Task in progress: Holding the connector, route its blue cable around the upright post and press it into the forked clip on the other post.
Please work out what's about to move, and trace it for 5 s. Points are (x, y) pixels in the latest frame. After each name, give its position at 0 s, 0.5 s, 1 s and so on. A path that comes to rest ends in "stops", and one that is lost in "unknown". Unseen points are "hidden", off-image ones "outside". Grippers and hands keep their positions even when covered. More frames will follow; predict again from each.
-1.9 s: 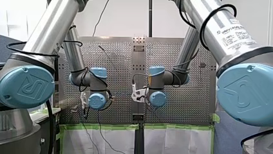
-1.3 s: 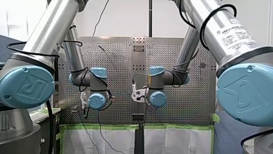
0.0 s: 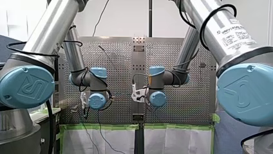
blue cable with connector: (104, 116) (104, 116) (104, 116) (104, 116) (104, 116) (103, 117) (103, 120) (102, 121) (102, 116) (103, 111) (102, 105)
robot's left gripper: (107, 94) (107, 94) (107, 94) (107, 94) (107, 94) (107, 95) (106, 101) (108, 100) (105, 94) (104, 88) (103, 76)
robot's right gripper: (146, 91) (146, 91) (146, 91) (146, 91) (146, 91) (145, 92) (148, 102) (149, 108) (145, 97) (139, 81) (136, 62)

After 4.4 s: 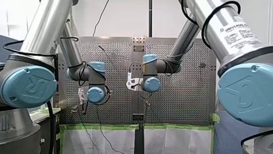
blue cable with connector: (103, 112) (103, 106) (100, 100) (98, 95) (101, 92) (98, 90) (92, 90) (94, 90) (99, 91) stops
robot's left gripper: (104, 90) (104, 78) (100, 65) (96, 50) (90, 34) (88, 32) (86, 34) (89, 37) (91, 41) (89, 44) (90, 46)
robot's right gripper: (140, 84) (136, 66) (136, 50) (133, 43) (131, 36) (131, 32) (129, 37) (130, 37) (130, 40) (131, 41) (132, 49)

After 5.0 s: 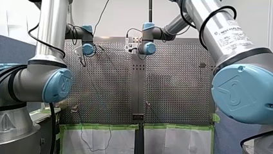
blue cable with connector: (100, 93) (101, 94) (102, 93) (104, 93) (106, 92) (107, 92) (108, 92) (109, 92) (110, 93) stops
robot's left gripper: (90, 46) (91, 50) (94, 57) (94, 57) (95, 59) (95, 59) (95, 59) (97, 61) stops
robot's right gripper: (132, 49) (132, 53) (134, 59) (139, 67) (148, 71) (156, 76) (165, 82) (171, 91) (173, 104) (171, 104) (170, 111)

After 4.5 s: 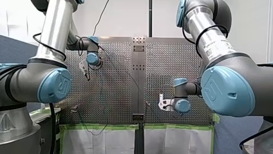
robot's right gripper: (171, 104) (170, 111) (175, 121) (175, 127) (175, 139) (178, 143) (176, 134) (178, 124) (179, 111) (176, 104) (177, 109)

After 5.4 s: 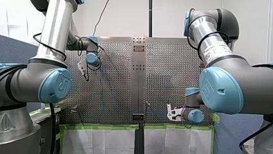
robot's left gripper: (96, 63) (95, 64) (95, 66) (88, 65) (86, 55) (87, 40) (89, 23) (91, 29) (90, 32) (85, 33) (85, 34)
robot's right gripper: (177, 111) (177, 107) stops

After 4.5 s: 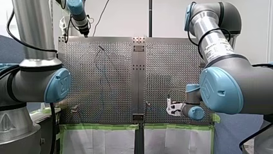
robot's left gripper: (85, 33) (85, 34) (91, 44) (97, 52) (107, 50) (114, 51) (110, 50) (110, 54) (107, 51) (106, 53) (105, 50)

